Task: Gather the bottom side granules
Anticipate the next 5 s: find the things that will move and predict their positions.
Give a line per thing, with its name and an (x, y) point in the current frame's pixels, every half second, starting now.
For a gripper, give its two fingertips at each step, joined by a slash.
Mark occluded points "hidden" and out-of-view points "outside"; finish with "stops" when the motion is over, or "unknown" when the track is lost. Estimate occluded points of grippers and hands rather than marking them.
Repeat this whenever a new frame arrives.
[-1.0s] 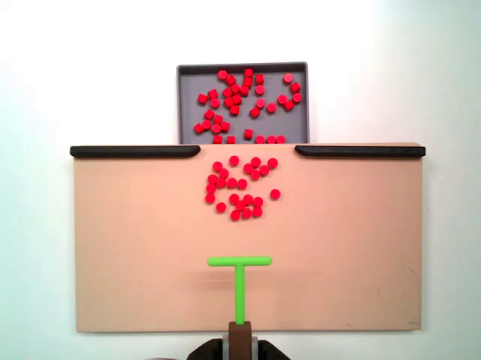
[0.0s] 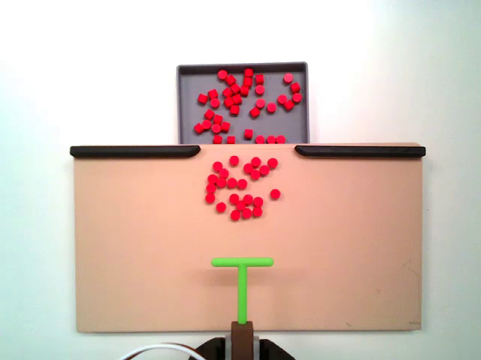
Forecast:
green T-shaped pusher with brown handle: (242, 310) (246, 309) (250, 309) (247, 302) (244, 296) (240, 290) (241, 280) (240, 265) (240, 251) (242, 248) (238, 288)
red cylindrical granule: (220, 207) (220, 207) (220, 207) (220, 207) (220, 207) (220, 207) (220, 207) (220, 207) (221, 201) (221, 197) (221, 196)
red cylindrical granule: (235, 215) (235, 215) (235, 215) (235, 215) (235, 215) (235, 215) (235, 215) (235, 214) (233, 201) (232, 197) (232, 196)
red cylindrical granule: (247, 214) (247, 214) (247, 214) (247, 214) (247, 214) (247, 214) (247, 214) (247, 214) (248, 201) stops
red cylindrical granule: (257, 212) (257, 212) (257, 212) (257, 212) (257, 212) (257, 212) (257, 212) (257, 212) (257, 201) stops
red cylindrical granule: (240, 205) (240, 205) (240, 205) (240, 205) (240, 205) (240, 205) (240, 205) (240, 205) (240, 195) stops
red cylindrical granule: (234, 199) (234, 199) (234, 199) (234, 199) (234, 199) (234, 199) (234, 199) (234, 199) (232, 192) (231, 188) (231, 187)
red cylindrical granule: (248, 200) (248, 200) (248, 200) (248, 200) (248, 200) (248, 200) (248, 200) (248, 200) (250, 192) (251, 188) (251, 187)
red cylindrical granule: (258, 202) (258, 202) (258, 202) (258, 202) (258, 202) (258, 202) (258, 202) (258, 202) (259, 192) stops
black robot gripper: (223, 338)/(261, 340) (226, 338)/(264, 340) (229, 337)/(268, 340) (227, 330)/(264, 332) (225, 322)/(261, 325) (223, 315)/(258, 317) (224, 302)/(257, 304) (223, 286)/(256, 289) (223, 274)/(256, 276) (224, 270)/(256, 273) (217, 314)/(253, 318)

